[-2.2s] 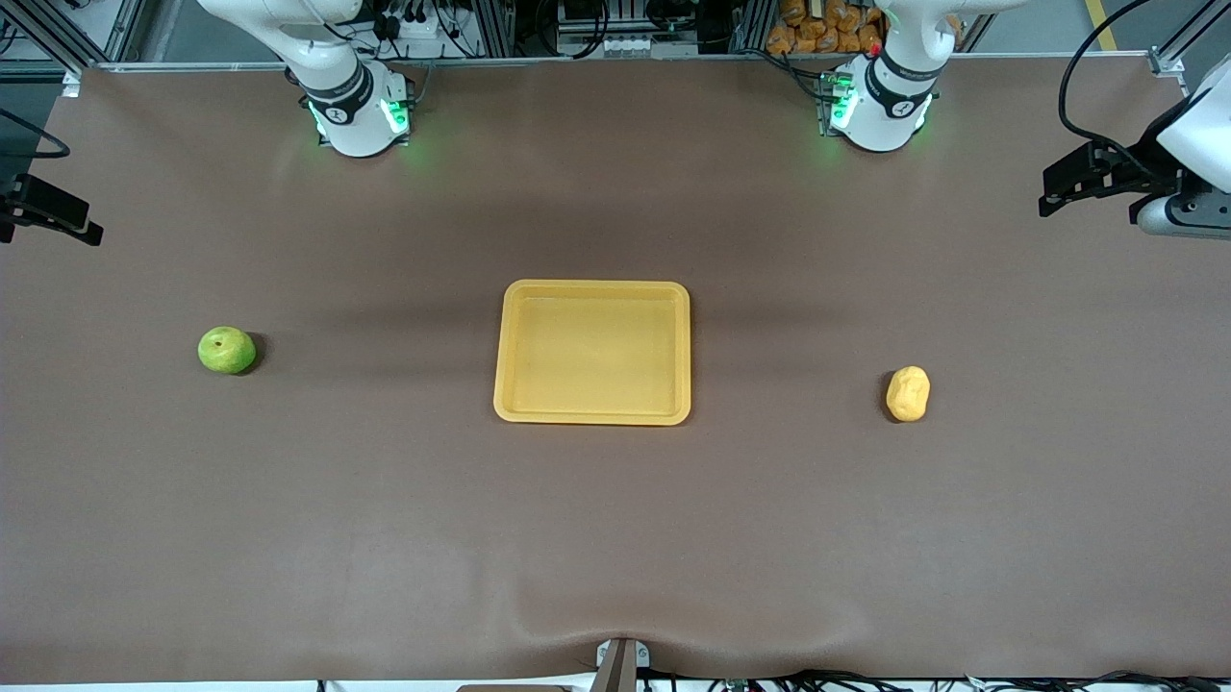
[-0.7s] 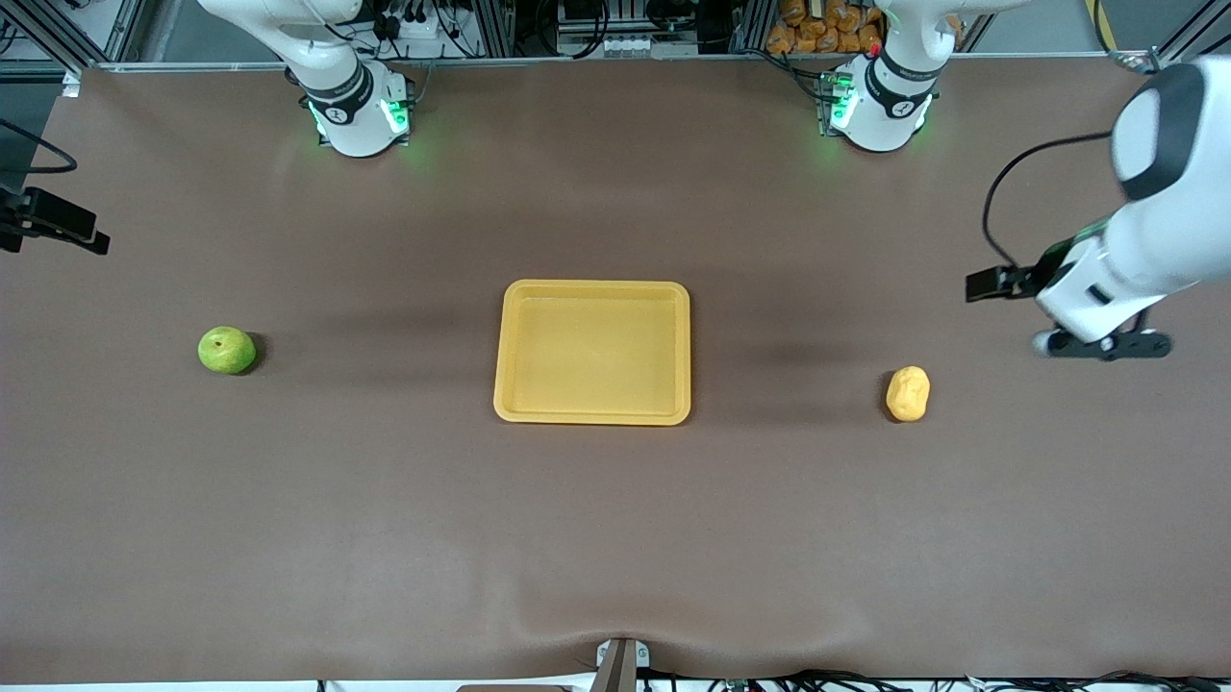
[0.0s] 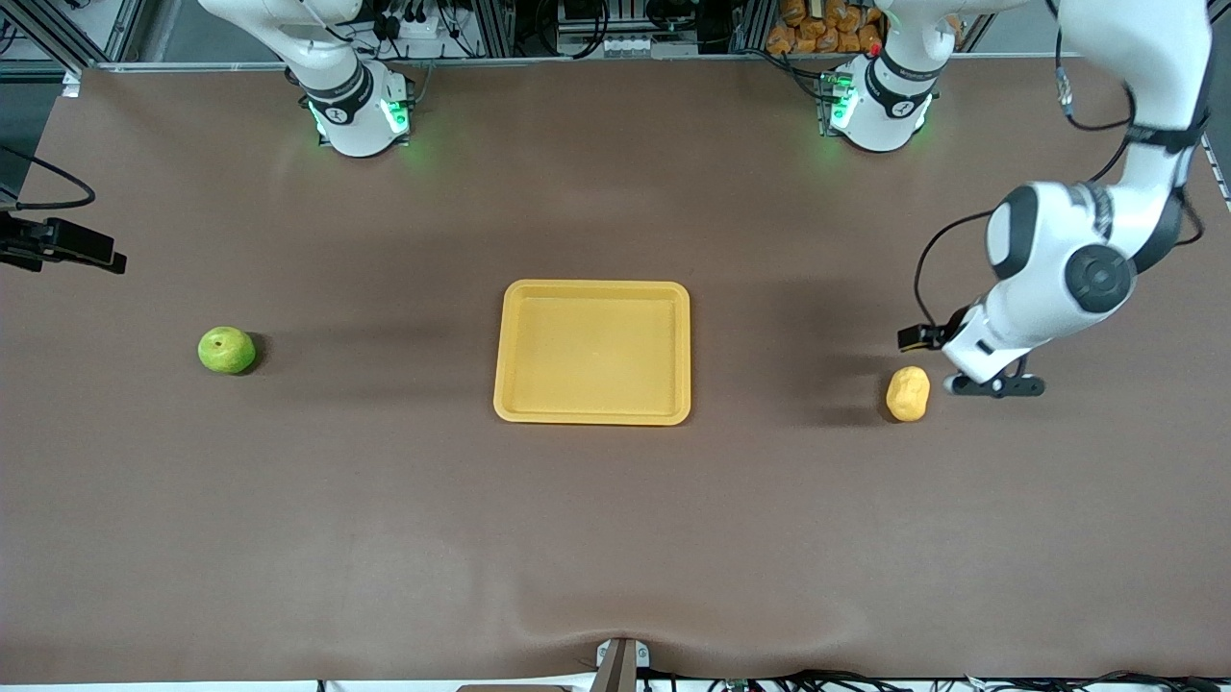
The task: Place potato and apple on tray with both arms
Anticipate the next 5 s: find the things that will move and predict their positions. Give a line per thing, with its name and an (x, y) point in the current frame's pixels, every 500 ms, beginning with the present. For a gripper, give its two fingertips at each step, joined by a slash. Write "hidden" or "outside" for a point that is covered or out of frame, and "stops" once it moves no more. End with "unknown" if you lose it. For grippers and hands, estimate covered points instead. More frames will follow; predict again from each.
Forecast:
yellow potato: (908, 394) (908, 394) (908, 396) (907, 398) (839, 375) (733, 346) hidden hidden hidden (656, 363) (656, 363)
robot's left gripper: (909, 352)/(963, 353) (891, 386)/(942, 391) (880, 403)/(925, 406) (890, 413)/(920, 413) (826, 389)/(857, 386) (708, 351)/(739, 346) (641, 369)/(670, 363) (632, 374)/(661, 370) (638, 377)/(671, 373) (636, 388)/(688, 378) (811, 455)/(867, 428)
robot's right gripper: (45, 264)/(122, 265) (55, 272)/(131, 274) (84, 297)/(153, 300) (108, 315)/(171, 319) (106, 331)/(169, 337) (118, 348)/(178, 351) (142, 353)/(198, 356) (149, 367)/(201, 367) (172, 361)/(221, 361) (188, 353)/(235, 354) (201, 351)/(240, 350)

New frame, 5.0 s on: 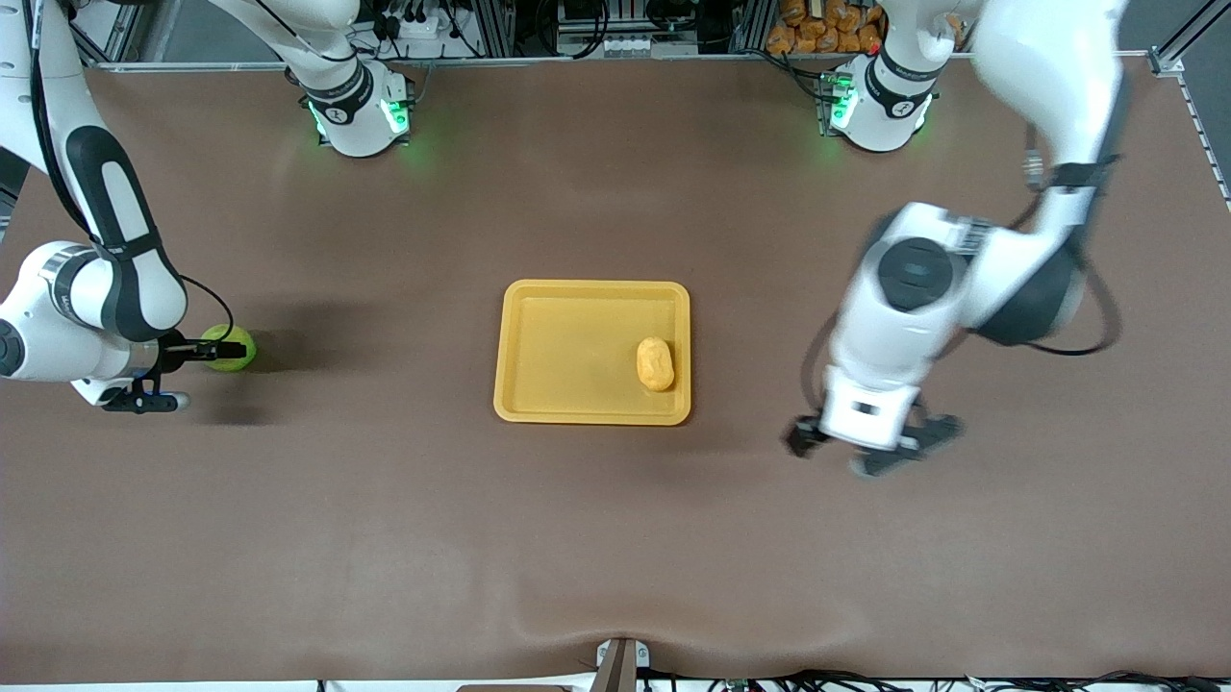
green apple: (227, 350) (243, 342) (300, 336) (402, 323) (492, 319) (534, 322) (542, 327) stops
robot's left gripper: (800, 453)/(856, 427) (945, 442)/(1008, 416) (965, 384)/(1036, 367) (1017, 306)/(1091, 302) (1021, 252)/(1100, 260) (1017, 244)/(1095, 252) (1025, 228)/(1106, 237) (1039, 219)/(1122, 227) (1036, 229)/(1118, 237) stops
robot's right gripper: (200, 351)/(239, 351) (217, 346)/(258, 344) (274, 339)/(315, 342) (380, 320)/(424, 332) (474, 312)/(514, 330) (512, 317)/(550, 335) (522, 320)/(558, 339) (517, 314)/(560, 337) (479, 315)/(528, 342) (406, 334)/(456, 366) (278, 339)/(325, 378)

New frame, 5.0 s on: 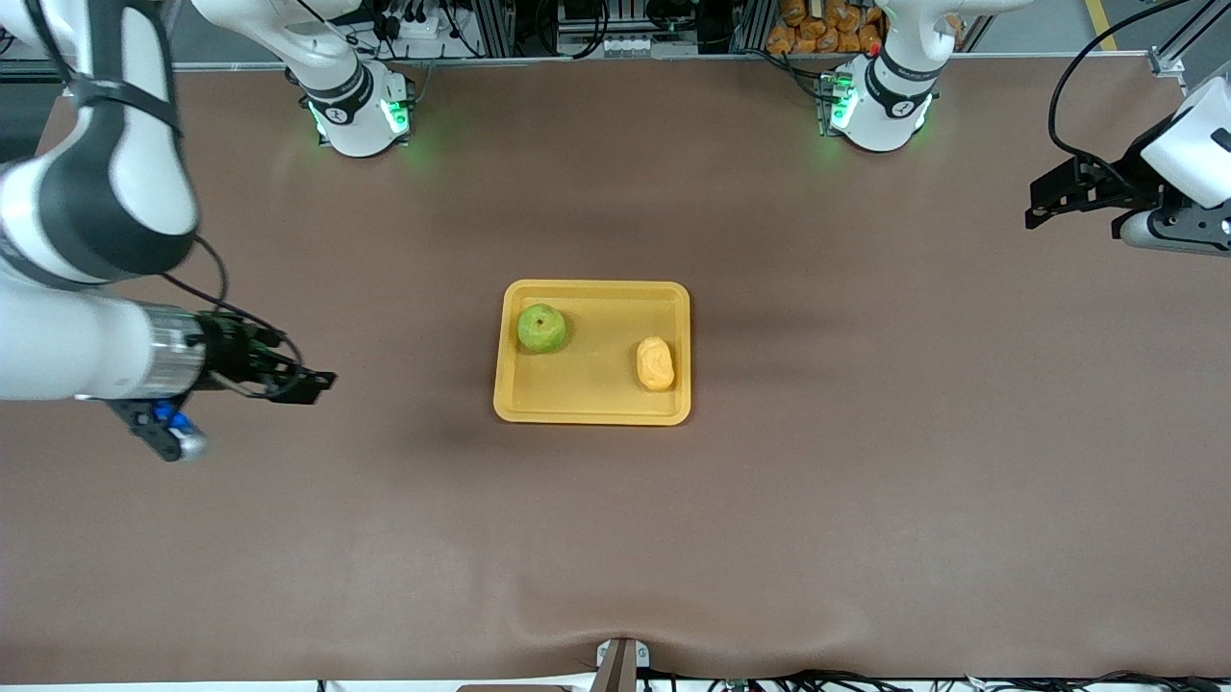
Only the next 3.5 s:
robot's right gripper: (283, 340)/(331, 379) (135, 319)/(195, 339) (40, 262)/(118, 271) (41, 232)/(120, 232) (34, 221)/(117, 218) stops

